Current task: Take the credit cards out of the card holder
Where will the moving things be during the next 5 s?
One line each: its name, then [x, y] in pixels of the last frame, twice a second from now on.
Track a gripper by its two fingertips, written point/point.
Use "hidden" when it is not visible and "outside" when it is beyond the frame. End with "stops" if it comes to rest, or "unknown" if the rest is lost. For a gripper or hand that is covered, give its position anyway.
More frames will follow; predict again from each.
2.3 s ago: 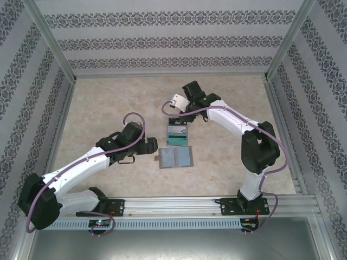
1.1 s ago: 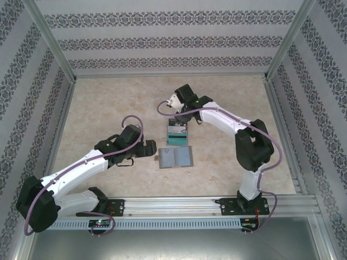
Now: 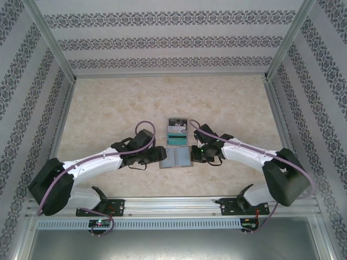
robot's left gripper: [153, 158]/[164, 155] [163, 156]/[172, 155] [161, 160]/[169, 159] [163, 161]/[171, 160] [164, 159]/[179, 158] [166, 157]/[183, 156] [159, 155]/[172, 155] [159, 160]/[161, 160] stops
robot's right gripper: [193, 159]/[193, 159] [190, 161]/[191, 161] [190, 161]/[190, 161] [190, 161]/[190, 161] [190, 161]/[190, 161] [190, 161]/[190, 161] [187, 151]/[191, 152] [174, 153]/[176, 153] [172, 156]/[174, 156] [172, 156]/[173, 156] [175, 156]/[176, 156]

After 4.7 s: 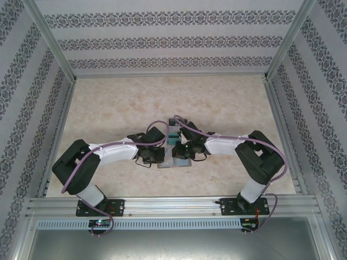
white credit card: [168, 157] [168, 157] [168, 157] [169, 157] [169, 157] [172, 156] [177, 156] [182, 153] [183, 140] [178, 127] [174, 125]
robot's left gripper: [161, 160]/[161, 160] [161, 160]/[161, 160] [161, 160]/[161, 160] [161, 160]/[161, 160] [161, 160]/[161, 160] [161, 160]/[161, 160] [161, 160]/[161, 160] [161, 160]/[161, 160] [153, 149]/[167, 148] [136, 142]/[155, 140] [128, 145]/[147, 141]
robot's right gripper: [173, 156]/[174, 156] [174, 156]/[175, 156] [171, 156]/[173, 157] [172, 156]/[173, 156] [175, 155]/[177, 156] [172, 154]/[174, 154] [175, 154]/[175, 154] [186, 153]/[186, 153] [188, 138]/[188, 137] [182, 120]/[182, 119] [175, 124]/[175, 123]

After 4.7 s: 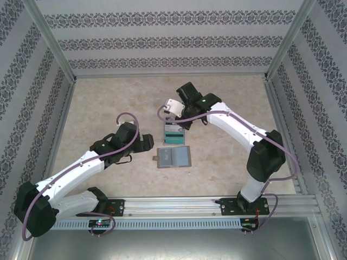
robot's left gripper: [131, 143]/[150, 140] [127, 145]/[146, 142] [126, 146]/[145, 142] [124, 147]/[143, 142] [126, 148]/[144, 144] [135, 152]/[151, 148] [153, 159]/[160, 158] [162, 158]/[167, 157] [159, 160]/[165, 159] [157, 160]/[164, 159] [160, 160]/[168, 159]
robot's right gripper: [178, 120]/[179, 120] [175, 124]/[175, 124] [175, 126]/[175, 126] [174, 129]/[175, 125] [177, 119]/[178, 117] [191, 134]/[191, 134] [190, 156]/[190, 156] stops

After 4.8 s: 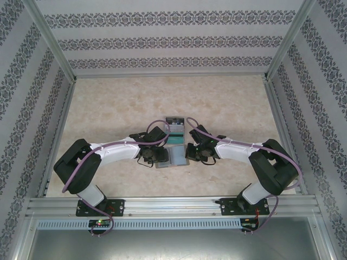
robot's left gripper: [158, 160]/[165, 159] [161, 159]/[173, 158] [161, 157]/[178, 156] [161, 156]/[179, 156] [158, 158]/[166, 158] [158, 161]/[161, 161] [158, 162]/[160, 161] [159, 162]/[160, 162] [159, 162]/[161, 161] stops
robot's right gripper: [188, 157]/[188, 157] [188, 157]/[188, 157] [187, 157]/[188, 157] [188, 155]/[190, 156] [181, 152]/[185, 152] [172, 156]/[174, 156] [171, 157]/[173, 157] [170, 157]/[172, 157] [172, 157]/[172, 157] [175, 154]/[175, 154] [173, 155]/[174, 155]

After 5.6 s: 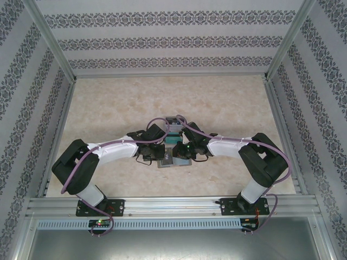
black VIP credit card: [167, 157] [167, 157] [167, 157] [168, 156] [170, 155] [170, 155] [171, 155] [178, 150] [183, 140] [177, 118] [171, 115]
robot's left gripper: [161, 157]/[161, 157] [159, 160]/[160, 160] [160, 160]/[160, 160] [160, 160]/[160, 160] [160, 160]/[160, 160] [160, 160]/[160, 160] [160, 160]/[160, 160] [161, 159]/[161, 159] [156, 152]/[164, 152] [138, 140]/[157, 139] [129, 143]/[148, 140]
robot's right gripper: [173, 155]/[175, 156] [172, 155]/[174, 156] [171, 156]/[173, 157] [174, 155]/[175, 155] [174, 155]/[177, 156] [173, 155]/[175, 155] [173, 155]/[173, 155] [186, 150]/[186, 151] [186, 140]/[186, 140] [183, 119]/[183, 119] [176, 115]/[176, 115]

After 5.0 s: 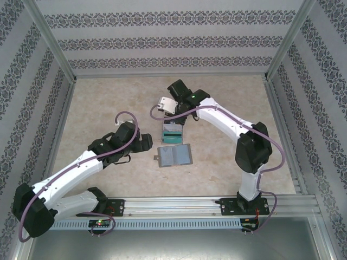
black VIP credit card: [171, 115] [172, 119] [173, 122] stops
robot's left gripper: [128, 143]/[148, 140] [124, 144]/[144, 140] [123, 145]/[142, 141] [125, 146]/[145, 143] [133, 147]/[151, 143] [148, 152]/[160, 149] [156, 154]/[165, 152] [159, 154]/[166, 153] [155, 156]/[163, 154] [155, 156]/[163, 155] [159, 157]/[166, 156]
robot's right gripper: [176, 115]/[176, 115] [176, 120]/[176, 119] [176, 121]/[177, 117] [180, 116]/[183, 112] [201, 112]/[201, 112] [193, 140]/[194, 140] [192, 155]/[192, 155] [186, 158]/[186, 158] stops

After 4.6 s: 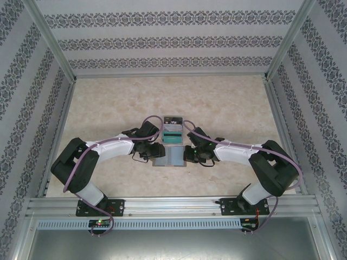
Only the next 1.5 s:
robot's left gripper: [155, 156]/[163, 155] [159, 157]/[167, 156] [157, 157]/[173, 154] [158, 156]/[173, 154]

